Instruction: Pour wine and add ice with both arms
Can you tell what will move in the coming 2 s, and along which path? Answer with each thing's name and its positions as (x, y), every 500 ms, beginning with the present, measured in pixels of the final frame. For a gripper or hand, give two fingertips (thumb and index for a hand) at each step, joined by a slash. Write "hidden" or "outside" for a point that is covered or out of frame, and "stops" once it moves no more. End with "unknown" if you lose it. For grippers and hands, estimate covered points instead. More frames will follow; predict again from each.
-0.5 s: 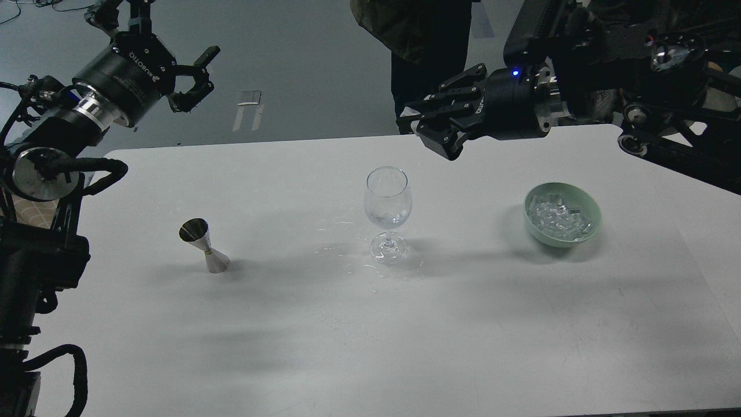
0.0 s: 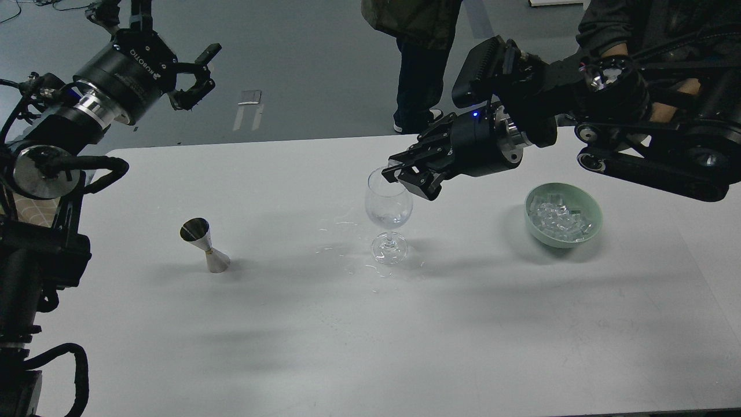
clear ice cube: (393, 168) (384, 174) (389, 214) stops
left robot hand: (219, 46)/(89, 14) (217, 46)/(88, 12) (215, 40)/(85, 6) (206, 34)/(76, 3) (205, 51)/(87, 17)
robot's left gripper: outside/(214, 42) outside/(213, 42) outside/(212, 35) outside/(206, 32) outside/(199, 45)
robot's right gripper: (391, 175)/(391, 175) (384, 178)/(385, 176) (382, 193)/(396, 166) (369, 38)/(408, 21) outside

